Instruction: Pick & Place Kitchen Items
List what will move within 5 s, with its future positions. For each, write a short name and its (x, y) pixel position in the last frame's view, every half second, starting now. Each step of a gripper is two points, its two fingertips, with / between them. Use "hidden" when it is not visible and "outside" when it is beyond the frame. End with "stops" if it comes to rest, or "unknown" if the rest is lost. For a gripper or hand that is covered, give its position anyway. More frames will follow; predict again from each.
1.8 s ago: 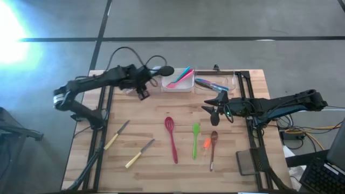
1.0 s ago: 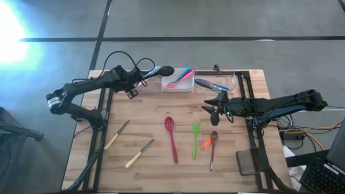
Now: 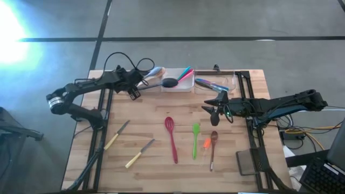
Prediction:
yellow-handled knife: (116, 135) (116, 135) (116, 135) (116, 135) (116, 135) (116, 135) (116, 135) (116, 135) (117, 134) (123, 132) (146, 126)
robot's left gripper: (130, 82)/(133, 87) (132, 90)/(136, 94) (120, 112)/(123, 116) (112, 127)/(115, 132) (109, 135)/(112, 140) (110, 135)/(113, 140) (109, 138)/(112, 143) (108, 142)/(111, 146) (114, 143)/(116, 147) (117, 143)/(119, 145) (132, 141)/(134, 143)

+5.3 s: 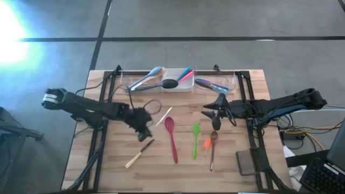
yellow-handled knife: (159, 122) (172, 107) (185, 103) (193, 101) (201, 100) (206, 101) (209, 101) (212, 97) (217, 89) (222, 79) (221, 74)
robot's left gripper: (150, 135)/(150, 136) (172, 115)/(171, 117) (186, 113)/(186, 116) (192, 110)/(191, 113) (199, 110)/(198, 112) (205, 113)/(204, 115) (205, 113)/(204, 115) (203, 113)/(200, 119) (187, 98)/(187, 108) (170, 86)/(171, 97) (156, 83)/(157, 95)
robot's right gripper: (201, 112)/(203, 107) (202, 110)/(203, 106) (203, 108)/(204, 104) (202, 109)/(204, 103) (202, 108)/(204, 100) (202, 107)/(204, 100) (203, 104)/(204, 103) (204, 103)/(204, 102) (219, 89)/(220, 88) (223, 76)/(224, 75) (219, 75)/(219, 74)

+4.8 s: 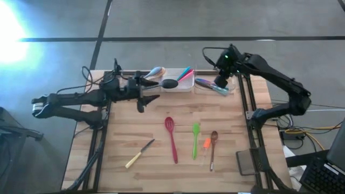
yellow-handled knife: (225, 73) (218, 75) (216, 78) (215, 80) stops
robot's right gripper: (219, 73)/(220, 72) (217, 79)/(218, 78) (216, 82)/(217, 81) (216, 85)/(216, 84) (214, 86)/(215, 85) (214, 86)/(215, 85) (213, 85)/(216, 81) (215, 89)/(219, 84) (215, 118)/(219, 114) (215, 139)/(220, 135) (212, 150)/(219, 146)

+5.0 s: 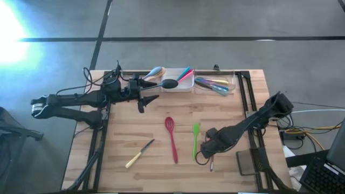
brown wooden spoon: (213, 150) (213, 150) (214, 150) (219, 148) (221, 140) (213, 121) (205, 110) (200, 108) (198, 107) stops
robot's left gripper: (157, 84)/(159, 95) (157, 84)/(159, 95) (157, 84)/(159, 95) (157, 84)/(159, 95) (157, 84)/(159, 95) (162, 86)/(164, 96) (177, 87)/(178, 96) (191, 100)/(189, 109) (201, 107)/(197, 117) (202, 111)/(198, 119) (201, 114)/(201, 115)
robot's right gripper: (212, 150)/(219, 146) (211, 150)/(218, 147) (213, 148)/(217, 146) (218, 146)/(218, 146) (225, 140)/(225, 140) (211, 118)/(211, 118) (204, 109)/(204, 109) (198, 108)/(199, 108) stops

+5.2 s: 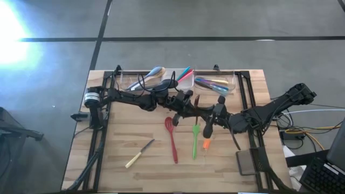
brown wooden spoon: (197, 109) (189, 104) (172, 89) (152, 73) (148, 77) (144, 80) stops
robot's left gripper: (201, 115)/(201, 116) (199, 114)/(198, 115) (173, 88)/(173, 89) (153, 70)/(153, 71) (149, 79)/(150, 80) (145, 84)/(145, 85) (141, 77)/(143, 82) (140, 70)/(142, 75) (148, 76)/(150, 81) (152, 96)/(152, 102) (157, 117)/(158, 122)
robot's right gripper: (196, 109)/(197, 108) (204, 111)/(208, 105) (217, 112)/(222, 107) (218, 112)/(223, 108) (218, 112)/(223, 108) (218, 112)/(223, 108) (217, 112)/(222, 108) (217, 112)/(222, 108) (217, 113)/(222, 109) (217, 113)/(222, 109) (210, 119)/(214, 114)

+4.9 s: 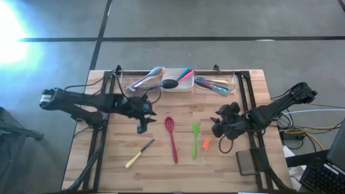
green spatula: (195, 140) (195, 140) (195, 140) (195, 140) (195, 140) (196, 140) (200, 138) (202, 134) stops
robot's left gripper: (156, 114)/(156, 120) (158, 120)/(158, 124) (161, 117)/(161, 122) (161, 117)/(161, 121) (161, 117)/(161, 121) (161, 117)/(161, 121) (161, 117)/(161, 121) (161, 117)/(161, 121) (161, 117)/(161, 121) (166, 124)/(167, 128) (180, 123)/(180, 130)
robot's right gripper: (211, 118)/(215, 113) (205, 122)/(209, 117) (199, 129)/(206, 123) (194, 132)/(201, 126) (192, 133)/(200, 125) (193, 132)/(199, 126) (196, 131)/(196, 130) (195, 126)/(195, 126) stops

